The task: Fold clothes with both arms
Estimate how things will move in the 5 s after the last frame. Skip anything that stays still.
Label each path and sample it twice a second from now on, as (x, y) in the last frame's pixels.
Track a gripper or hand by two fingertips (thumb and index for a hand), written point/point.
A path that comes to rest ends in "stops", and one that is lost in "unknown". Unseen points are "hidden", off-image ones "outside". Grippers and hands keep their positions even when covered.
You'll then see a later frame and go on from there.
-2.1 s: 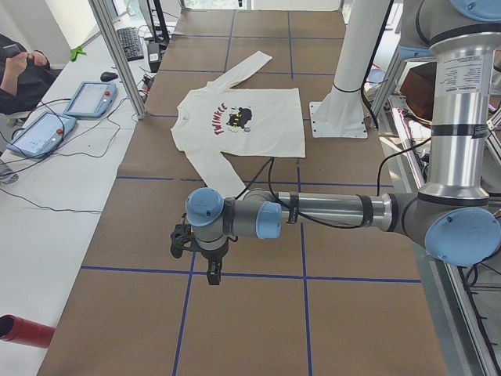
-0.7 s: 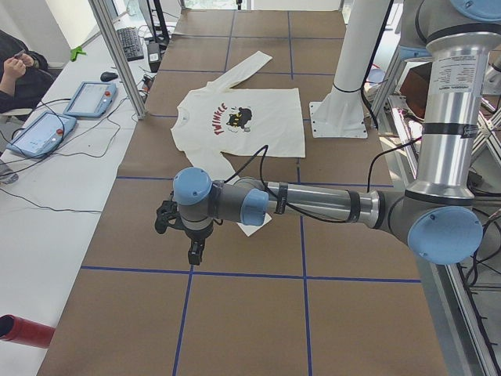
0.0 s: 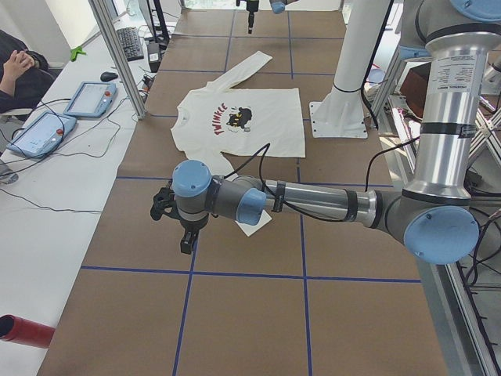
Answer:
hand on the left: (16, 52)/(24, 52) (15, 52)/(23, 52) (15, 52)/(23, 52) (15, 53)/(23, 54) (16, 53)/(24, 54) (16, 53)/(25, 54) (19, 54)/(28, 56) (21, 57)/(33, 59) (21, 58)/(32, 60) (20, 58)/(29, 61) (20, 59)/(27, 61)
robot's left gripper: (191, 248)/(200, 222) (191, 254)/(202, 228) (195, 260)/(205, 233) stops
robot's right gripper: (250, 33)/(250, 29) (260, 44)/(260, 38) (262, 54)/(261, 49) (262, 56)/(262, 49) (264, 57)/(264, 50) (265, 58)/(265, 51) (266, 58)/(265, 53) (265, 58)/(265, 54) (265, 57)/(265, 54) (264, 55)/(264, 55) (257, 58)/(257, 57)

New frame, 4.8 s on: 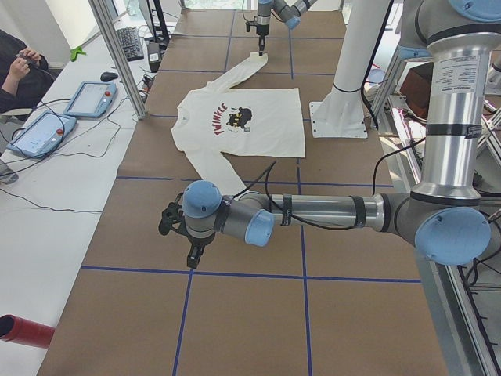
robot's left gripper: (196, 261)/(206, 235) (194, 259)/(204, 233) (192, 257)/(203, 231) (191, 260)/(201, 234) (189, 263)/(199, 236) (189, 267)/(199, 240) (189, 267)/(199, 241) (189, 268)/(199, 241) (184, 262)/(193, 235) (198, 241)/(201, 216) (232, 227)/(228, 205)
robot's right gripper: (261, 56)/(261, 56) (244, 60)/(244, 60) (220, 69)/(220, 68) (198, 75)/(198, 75) (191, 100)/(191, 100) (195, 119)/(195, 119) (199, 124)/(199, 124) (204, 130)/(204, 127) (207, 127)/(209, 120) (209, 100)/(212, 92) (220, 72)/(220, 64)

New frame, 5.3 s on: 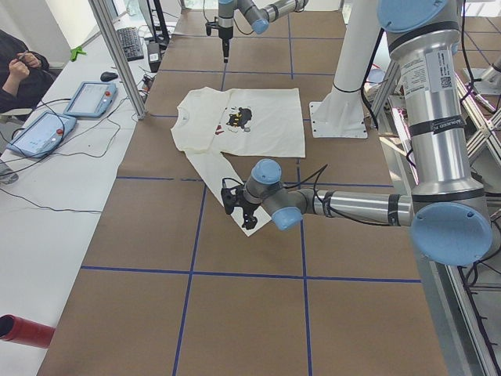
white long-sleeve printed shirt: (233, 136) (233, 136) (233, 136) (233, 136) (233, 136) (233, 136) (233, 136) (233, 135) (233, 132) (233, 129) (233, 126)
hand on the left: (17, 60)/(25, 63) (19, 60)/(26, 63) (18, 59)/(26, 64) (16, 59)/(25, 64) (21, 58)/(30, 62) (27, 57)/(34, 60) (26, 57)/(33, 60) (26, 57)/(34, 60) (27, 58)/(37, 60) (22, 56)/(30, 60) (22, 56)/(31, 60)
hand on the right: (24, 54)/(18, 56) (26, 55)/(19, 56) (25, 54)/(19, 55) (25, 53)/(19, 53) (30, 54)/(25, 47) (34, 55)/(31, 41) (34, 51)/(30, 44) stops
robot's left gripper: (244, 226)/(238, 205) (258, 229)/(250, 210) (260, 232)/(252, 213) (261, 234)/(254, 216) (260, 232)/(255, 220) (258, 230)/(255, 221) (256, 224)/(256, 223) (255, 213)/(255, 213) (237, 189)/(237, 189) (206, 151)/(206, 150) (191, 114)/(191, 114)
robot's right gripper: (227, 63)/(226, 54) (232, 59)/(230, 51) (232, 59)/(231, 51) (232, 59)/(231, 51) (232, 59)/(231, 51) (232, 59)/(231, 51) (232, 58)/(231, 51) (233, 57)/(232, 49) (238, 51)/(238, 43) (245, 44)/(246, 36) (248, 43)/(248, 36)

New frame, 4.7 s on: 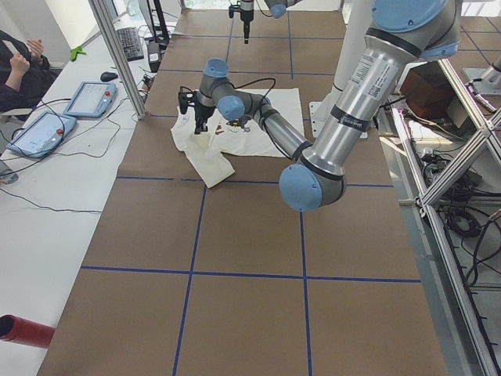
hand on the left: (18, 54)/(26, 60) (26, 57)/(34, 60) (31, 59)/(39, 61) (31, 59)/(39, 62) (31, 59)/(38, 63) (30, 60)/(38, 63) (27, 58)/(34, 62) (26, 58)/(34, 61) (29, 59)/(37, 62) (22, 56)/(29, 61) (22, 57)/(30, 61)
robot's left gripper: (198, 134)/(198, 134) (193, 101)/(193, 100) (203, 83)/(203, 82) (204, 79)/(204, 79) (205, 79)/(205, 78) (209, 80)/(209, 78) (209, 83)/(208, 71) (216, 94)/(216, 80) (229, 108)/(231, 93) (240, 116)/(244, 101) (243, 113)/(247, 98)
robot's right gripper: (247, 44)/(247, 36) (249, 44)/(249, 36) (249, 45)/(249, 37) (249, 45)/(249, 37) (249, 45)/(249, 38) (249, 46)/(249, 38) (248, 46)/(248, 38) (246, 48)/(247, 40) (253, 62)/(254, 56) (267, 77)/(269, 71) (281, 89)/(281, 82)

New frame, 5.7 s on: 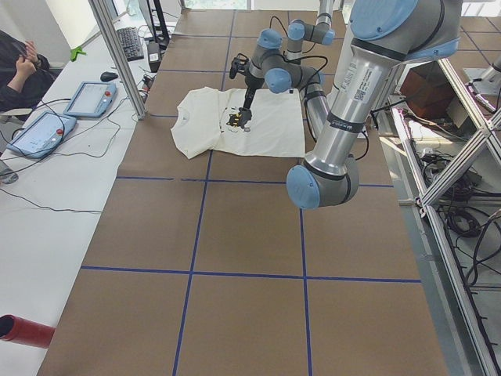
robot's left gripper: (244, 110)/(248, 95) (244, 110)/(248, 95) (244, 110)/(248, 95) (244, 111)/(248, 96) (249, 123)/(251, 107) (274, 140)/(271, 124) (298, 153)/(292, 140) (304, 158)/(297, 145) (303, 157)/(298, 144) (303, 159)/(298, 147) (302, 158)/(298, 150)
robot's right gripper: (291, 93)/(291, 85) (295, 94)/(295, 87) (295, 93)/(295, 90) (295, 91)/(295, 90) (294, 88)/(294, 87) (292, 83)/(292, 83) (290, 82)/(290, 82) stops

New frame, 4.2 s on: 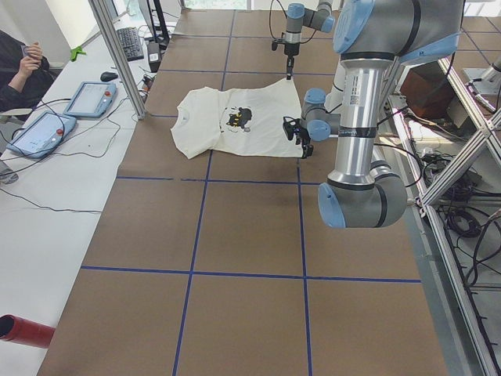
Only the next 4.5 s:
hand on the right: (32, 49)/(26, 49) (29, 49)/(22, 43) (29, 48)/(23, 44) (32, 47)/(26, 47) (27, 49)/(20, 45) (24, 49)/(17, 44) (23, 49)/(15, 45) (29, 49)/(23, 44) (36, 49)/(31, 44) (41, 49)/(36, 44)
robot's left gripper: (303, 158)/(297, 145) (302, 159)/(298, 149) (302, 158)/(298, 150) (301, 156)/(299, 151) (301, 159)/(299, 154) (302, 160)/(299, 154) (302, 160)/(300, 154) (301, 157)/(301, 157) (302, 154)/(301, 154) (307, 150)/(307, 149)

